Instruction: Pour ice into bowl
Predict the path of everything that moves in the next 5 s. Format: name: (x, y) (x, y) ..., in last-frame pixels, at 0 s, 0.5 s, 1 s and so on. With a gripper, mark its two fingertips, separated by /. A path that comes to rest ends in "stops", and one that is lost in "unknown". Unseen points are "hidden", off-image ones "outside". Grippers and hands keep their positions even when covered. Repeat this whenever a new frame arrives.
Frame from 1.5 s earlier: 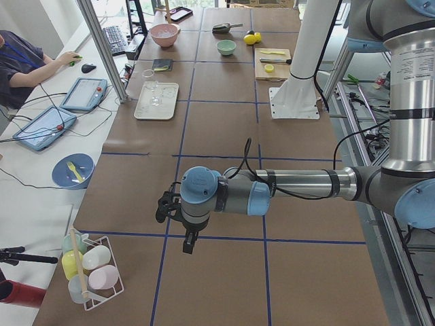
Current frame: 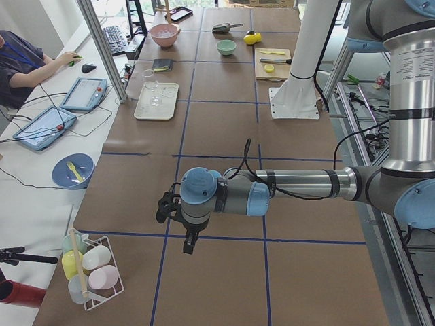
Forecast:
green bowl: (226, 48) (226, 48) (226, 48) (226, 48) (226, 48) (226, 48) (226, 48) (224, 54) (220, 69) (216, 84) (216, 93)
robot's right gripper: (217, 5)/outside (213, 14)/(212, 9) (217, 31)/(215, 26) (225, 41)/(222, 36) (229, 44)/(226, 39) (228, 45)/(227, 42) (227, 44)/(226, 43) (220, 45)/(220, 45) (216, 57)/(216, 57) (218, 77)/(219, 77) (218, 95)/(218, 94)

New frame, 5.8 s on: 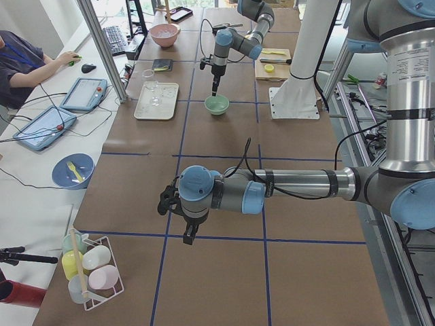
robot's left gripper: (191, 238)/(200, 213) (189, 232)/(198, 209) (180, 220)/(192, 198) (167, 204)/(183, 185) (162, 187)/(179, 170) (179, 173)/(192, 156) (192, 173)/(201, 157) (200, 177)/(207, 161) (208, 182)/(213, 165) (210, 186)/(214, 169) (211, 186)/(215, 170)
robot's right gripper: (214, 96)/(215, 92) (201, 70)/(203, 64) (193, 40)/(192, 34) (201, 19)/(198, 13) (211, 11)/(209, 6) (212, 11)/(211, 5) stops

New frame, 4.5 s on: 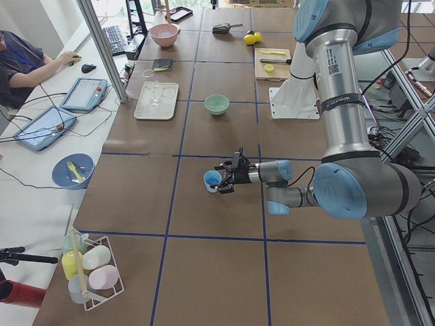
light blue cup: (213, 181) (213, 181) (213, 181) (213, 181) (213, 181) (213, 181) (212, 175) (210, 165) (208, 154) (204, 130) (202, 117)
robot's left gripper: (210, 186)/(214, 169) (211, 186)/(215, 170) (210, 188)/(214, 172) (209, 189)/(213, 174) (209, 192)/(213, 177) (209, 193)/(212, 177) (208, 190)/(210, 178) (207, 181)/(210, 171) (202, 162)/(208, 155) (197, 137)/(205, 132) (196, 113)/(204, 111)

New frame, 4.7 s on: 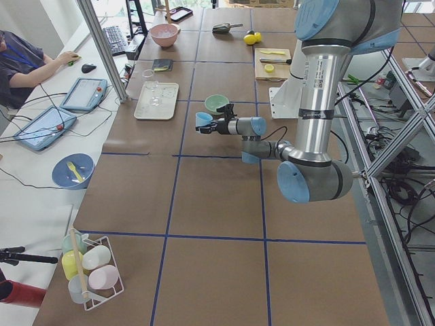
light blue cup: (203, 122) (202, 115) (201, 108) (200, 102) (203, 102) (205, 102) (206, 102) (206, 102) (206, 102) (203, 96) (201, 95)
robot's left gripper: (196, 127)/(203, 124) (196, 109)/(204, 109) (194, 106)/(202, 109) (195, 102)/(201, 108) (201, 96)/(205, 106) (202, 95)/(205, 106) (201, 97)/(203, 108) (201, 98)/(203, 110) (202, 97)/(203, 109) (199, 90)/(201, 102) (196, 91)/(200, 99)

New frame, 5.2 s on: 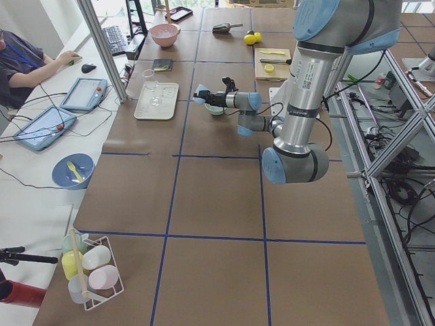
light blue cup: (200, 94) (197, 109) (193, 125) (193, 146) (193, 168) (194, 183) (198, 182) (201, 182) (204, 182) stops
robot's left gripper: (194, 95)/(200, 101) (188, 110)/(196, 108) (186, 132)/(194, 128) (195, 164)/(201, 155) (192, 185)/(195, 173) (192, 194)/(193, 181) (197, 193)/(199, 181) (199, 192)/(201, 181) (201, 192)/(203, 181) (201, 192)/(204, 176) (198, 189)/(201, 172)

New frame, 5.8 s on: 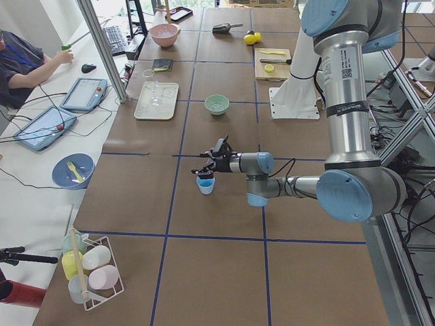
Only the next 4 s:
robot's left gripper: (191, 171)/(199, 156) (166, 174)/(179, 163) (136, 188)/(153, 175) (161, 221)/(171, 200) (189, 236)/(193, 211) (182, 233)/(187, 209) (181, 230)/(186, 206) (179, 225)/(186, 201) (179, 224)/(185, 200)
robot's right gripper: (220, 7)/(219, 1) (219, 7)/(219, 1) (219, 7)/(219, 1) (218, 6)/(218, 1) (215, 8)/(213, 3) (213, 25)/(211, 21) (216, 58)/(215, 52) (217, 84)/(218, 76) (213, 98)/(214, 88)

